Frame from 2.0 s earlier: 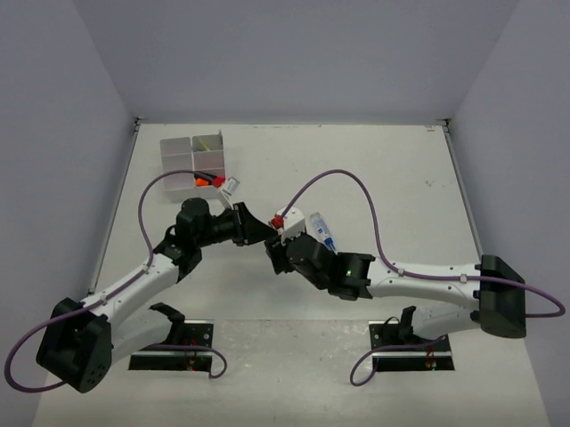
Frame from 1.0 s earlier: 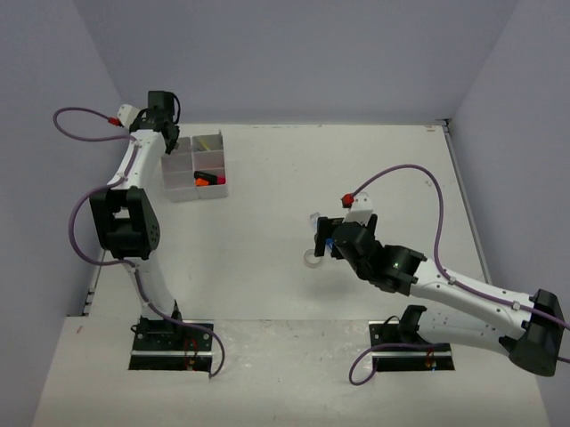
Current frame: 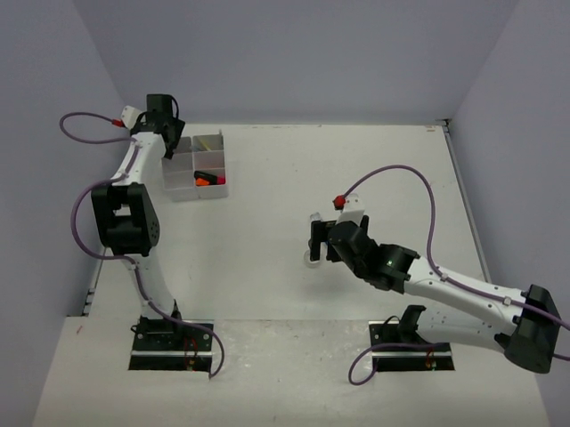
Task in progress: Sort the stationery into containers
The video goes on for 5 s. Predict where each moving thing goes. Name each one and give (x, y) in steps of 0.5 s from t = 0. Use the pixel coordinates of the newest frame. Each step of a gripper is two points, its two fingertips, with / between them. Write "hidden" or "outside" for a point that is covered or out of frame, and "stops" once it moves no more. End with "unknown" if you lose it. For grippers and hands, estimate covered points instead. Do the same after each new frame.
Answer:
clear glue bottle with blue cap: (323, 232) (323, 232) (322, 232) (302, 236) (284, 239) (276, 229) (269, 220) (261, 215) (261, 214) (267, 213) (278, 213)
robot's left gripper: (168, 150)/(176, 130) (176, 147)/(194, 123) (193, 189)/(218, 178) (227, 212)/(247, 206) (263, 220)/(275, 221) (280, 228)/(283, 229) (269, 218)/(271, 217) (259, 212)/(256, 212) (260, 211)/(257, 211) stops
robot's right gripper: (311, 241)/(342, 237) (320, 236)/(340, 234) (319, 241)/(332, 237) (312, 236)/(321, 232) (283, 247)/(290, 240) (281, 244)/(288, 237) (281, 246)/(301, 227) (275, 236)/(281, 229) (275, 230)/(277, 225) (275, 223)/(277, 220) (278, 220)/(281, 218)

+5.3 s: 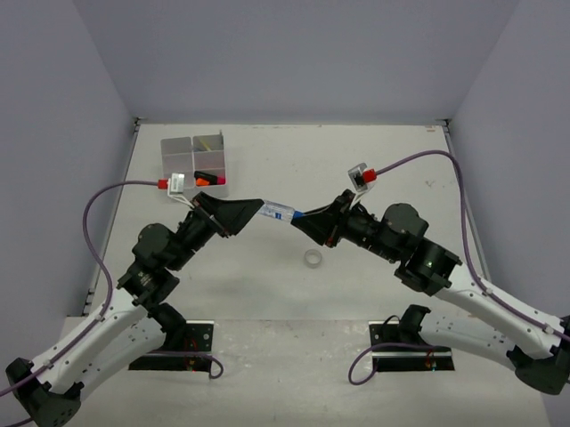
clear glue bottle with blue cap: (283, 213) (300, 234) (312, 252) (310, 257) (304, 244) (297, 222) hidden hidden hidden hidden (173, 165)
robot's left gripper: (251, 200)/(261, 199) (248, 194)/(273, 209) (297, 225)/(300, 253) (316, 255)/(315, 266) (313, 245)/(314, 256) (257, 174)/(268, 176) (147, 138)/(153, 130) (153, 153)/(158, 145) (155, 160)/(159, 152) (156, 161)/(166, 139) (145, 156)/(161, 131)
robot's right gripper: (294, 218)/(297, 215) (315, 225)/(319, 221) (321, 252)/(325, 247) (317, 258)/(320, 253) (305, 260)/(321, 235) (344, 221)/(373, 204) (332, 234)/(359, 221) (329, 229)/(356, 214) (326, 228)/(353, 214) (308, 232)/(335, 223) (315, 251)/(327, 249)

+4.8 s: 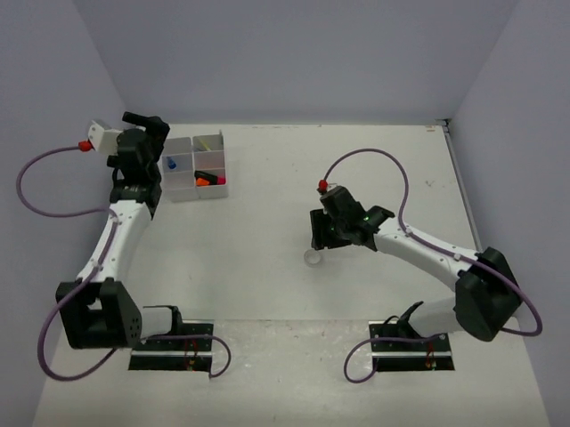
clear tape roll: (313, 258) (313, 258) (306, 250) (290, 232) (281, 224) hidden hidden (179, 179) hidden hidden hidden
robot's left gripper: (144, 148)/(156, 120) (171, 190)/(192, 171) (256, 240)/(277, 238) (282, 235)/(290, 236) (258, 214)/(262, 212) (174, 192)/(175, 187) (173, 187)/(174, 182) (177, 190)/(180, 174) (163, 178)/(173, 150) (137, 206)/(171, 194) (141, 209)/(176, 203)
robot's right gripper: (313, 244)/(328, 242) (319, 257)/(326, 256) (309, 249)/(310, 249) (297, 235)/(298, 235) (296, 230)/(327, 230) (317, 228)/(348, 230) (318, 230)/(349, 231) (317, 233)/(348, 233) (324, 224)/(356, 223) (388, 205)/(423, 209) (394, 217)/(429, 222)

